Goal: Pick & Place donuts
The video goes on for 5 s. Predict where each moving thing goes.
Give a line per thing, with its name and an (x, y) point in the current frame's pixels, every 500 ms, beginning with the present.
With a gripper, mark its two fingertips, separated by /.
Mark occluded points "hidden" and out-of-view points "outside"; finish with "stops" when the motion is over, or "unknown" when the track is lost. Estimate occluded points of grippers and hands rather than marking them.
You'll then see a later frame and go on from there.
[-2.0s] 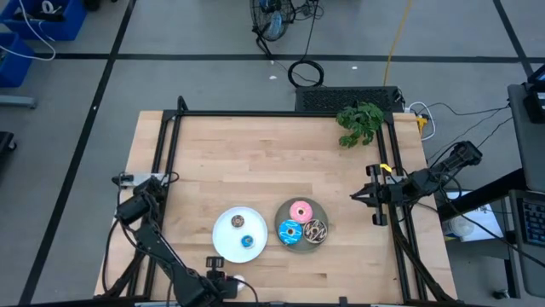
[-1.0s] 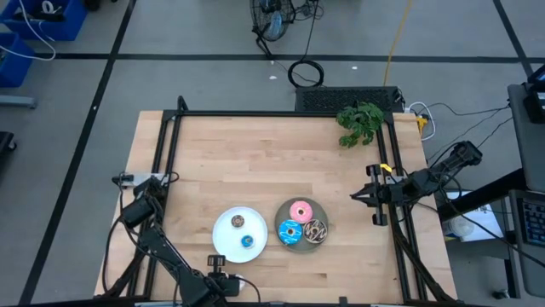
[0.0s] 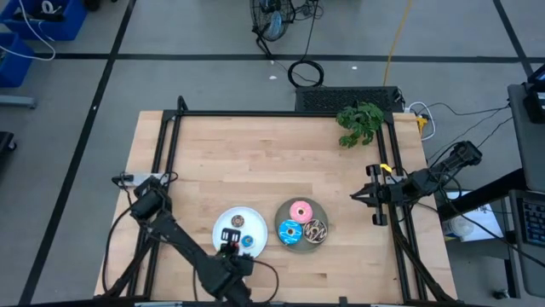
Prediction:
robot's left gripper: (232, 248)/(231, 249) (222, 247)/(222, 248) (215, 233)/(215, 235) (225, 237)/(225, 238) (227, 239)/(227, 241) (226, 238)/(226, 247) (228, 236)/(228, 249) (226, 251)/(225, 256) (235, 262)/(235, 263) (240, 272)/(240, 273) (243, 289)/(243, 289)

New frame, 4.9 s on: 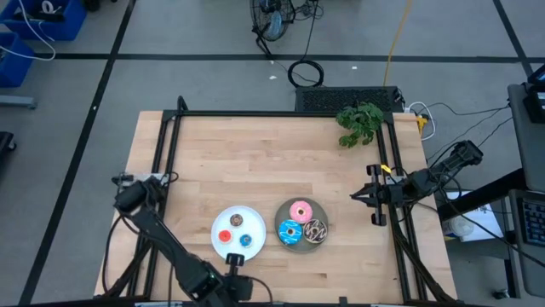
robot's left gripper: (246, 290)/(246, 290) (241, 289)/(241, 296) (239, 285)/(240, 300) (240, 289)/(240, 299) (238, 287)/(238, 296) (238, 284)/(238, 292) (241, 285)/(241, 293) (240, 284)/(240, 290) (239, 284)/(239, 285) (225, 270)/(225, 271) (238, 240)/(238, 241)

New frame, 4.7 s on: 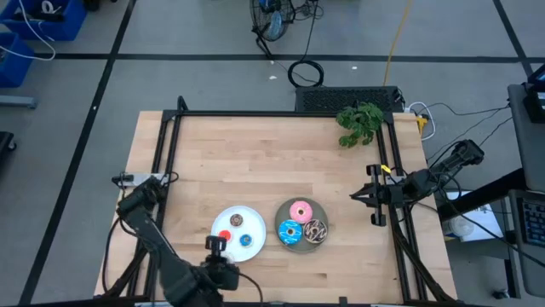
robot's left gripper: (228, 263)/(228, 263) (247, 225)/(247, 226) (250, 222)/(250, 223) (256, 226)/(256, 226) (255, 223)/(255, 226) (256, 221)/(255, 231) (256, 221)/(255, 229) (257, 221)/(257, 222) (211, 176)/(211, 176) (210, 185)/(210, 185) (206, 174)/(206, 174)

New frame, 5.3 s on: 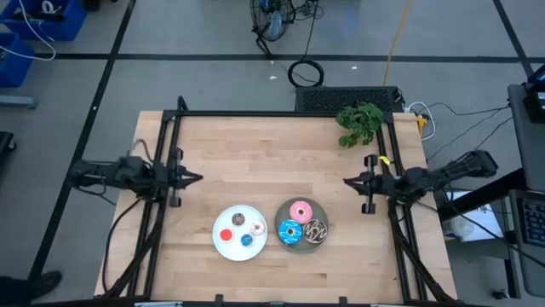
robot's left gripper: (203, 176)/(203, 176) (213, 180)/(213, 180) (216, 176)/(216, 176) (216, 175)/(216, 175) (217, 175)/(217, 175) (215, 163)/(215, 165) stops

